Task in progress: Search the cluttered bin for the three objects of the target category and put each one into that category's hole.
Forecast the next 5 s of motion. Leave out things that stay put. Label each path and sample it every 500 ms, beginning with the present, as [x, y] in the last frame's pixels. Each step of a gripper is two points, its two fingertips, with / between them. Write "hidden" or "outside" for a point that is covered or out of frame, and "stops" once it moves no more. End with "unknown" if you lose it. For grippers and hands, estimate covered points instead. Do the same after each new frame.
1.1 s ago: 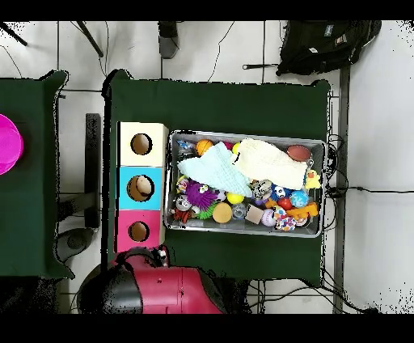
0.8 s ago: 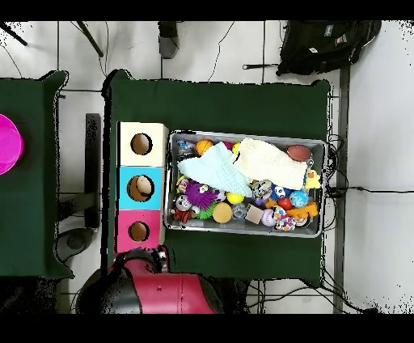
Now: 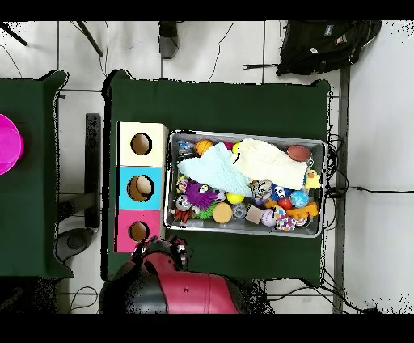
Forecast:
gripper: [161, 239]/[176, 237] [170, 234]/[185, 233] [179, 227]/[194, 226] [185, 224]/[199, 223] [196, 225]/[211, 224] [207, 223]/[221, 222] [212, 215]/[226, 214] [221, 203]/[235, 203] [237, 188]/[252, 187] [245, 174]/[260, 173] [250, 159]/[265, 158]

